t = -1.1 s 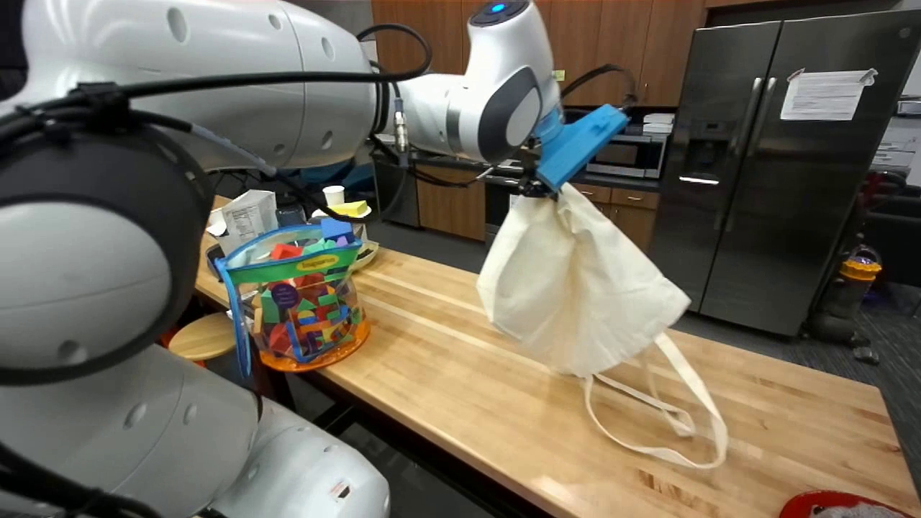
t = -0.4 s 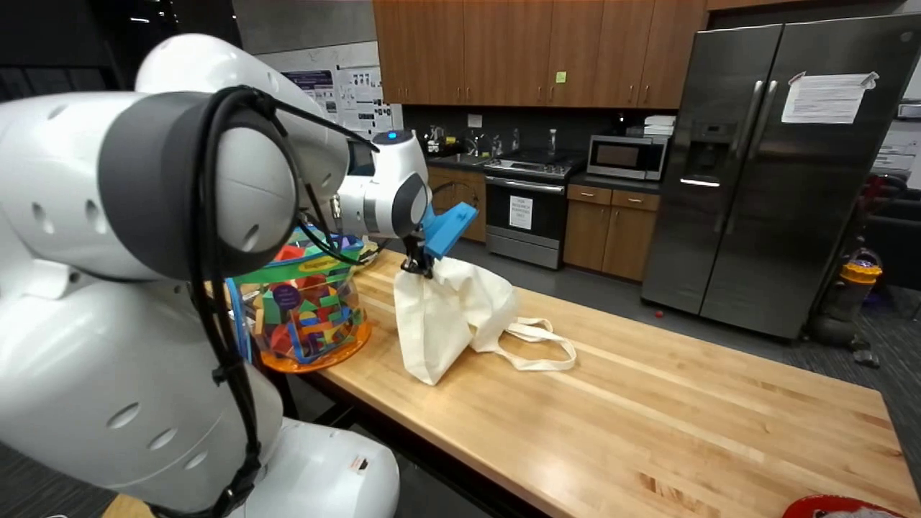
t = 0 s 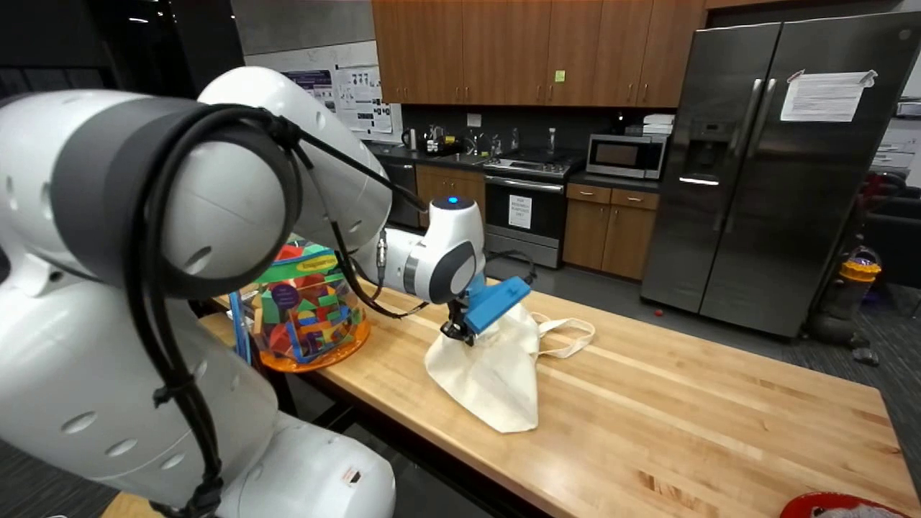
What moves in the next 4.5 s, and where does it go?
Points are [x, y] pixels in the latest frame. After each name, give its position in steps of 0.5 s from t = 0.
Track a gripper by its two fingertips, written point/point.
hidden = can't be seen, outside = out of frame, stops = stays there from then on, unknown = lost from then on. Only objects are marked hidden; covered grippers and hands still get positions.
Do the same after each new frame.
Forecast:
cream canvas tote bag: [494, 363] [556, 406] [600, 441] [597, 380] [547, 342] [496, 304] [467, 291] [485, 323] [518, 356] [524, 366]
gripper: [471, 343]/[470, 344] [533, 388]/[532, 389] [581, 417]/[580, 417] [619, 313]/[618, 313] [583, 235]/[582, 235] [502, 216]/[501, 217] [439, 252]/[438, 253] [462, 307]/[461, 308] [506, 366]/[502, 368] [508, 364]/[498, 368]

